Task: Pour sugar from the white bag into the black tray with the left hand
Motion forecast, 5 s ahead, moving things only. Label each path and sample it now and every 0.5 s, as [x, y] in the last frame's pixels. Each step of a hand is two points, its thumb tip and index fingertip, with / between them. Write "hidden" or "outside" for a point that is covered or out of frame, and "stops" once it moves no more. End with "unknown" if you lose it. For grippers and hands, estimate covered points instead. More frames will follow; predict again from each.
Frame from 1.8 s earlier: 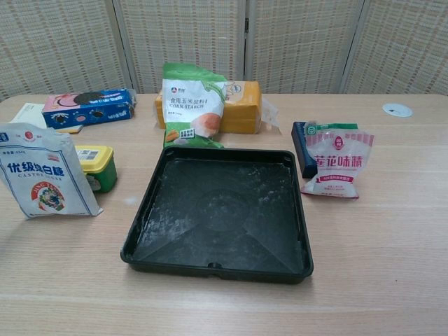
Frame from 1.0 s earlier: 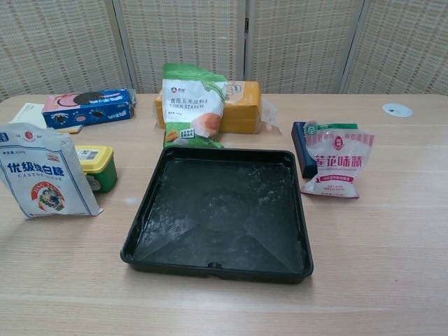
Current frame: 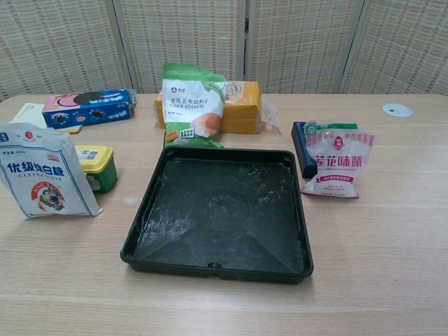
white sugar bag: [45, 172] [45, 172] [45, 172] [45, 172] [46, 184] [48, 197] [47, 196] [36, 191] [16, 190] [15, 171] [26, 167]
left hand: outside outside outside [15, 216]/[22, 185] [32, 212]/[39, 186] [47, 218]/[55, 191] [55, 212]/[58, 187] [43, 207]/[45, 183] [9, 206]/[15, 179] [6, 183]/[17, 158] [19, 179]/[30, 153]

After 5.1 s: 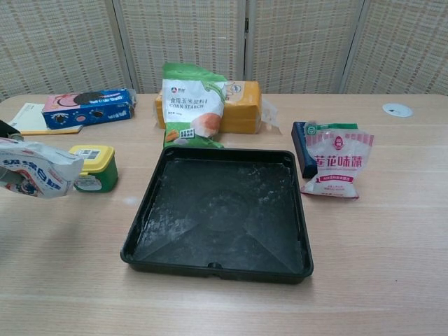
white sugar bag: [29, 167] [44, 162] [62, 154] [81, 146] [99, 144] [105, 141] [108, 138] [113, 137] [121, 139] stops
left hand: [22, 179]/[33, 153] [31, 174]/[43, 146] [46, 162]/[57, 135] [67, 154]/[74, 126] [88, 158]/[92, 120] [88, 152]/[92, 114] [89, 147]/[92, 109] [90, 141]/[93, 104] [95, 140]/[99, 103] [96, 140]/[101, 103] [94, 136]/[100, 100]

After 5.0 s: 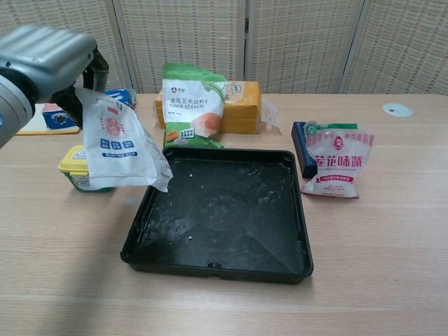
white sugar bag: [120, 141] [121, 147] [112, 150] [106, 179] [99, 182] [98, 186] [98, 193] [100, 197] [105, 195] stops
left hand: [94, 136]/[100, 100] [96, 141]/[102, 103] [87, 160]/[94, 125] [92, 189]/[96, 158] [91, 185]/[89, 161] [92, 186]/[92, 166] [92, 187]/[94, 171] [80, 182]/[100, 167] [50, 127]/[74, 106] [15, 66]/[26, 52] outside

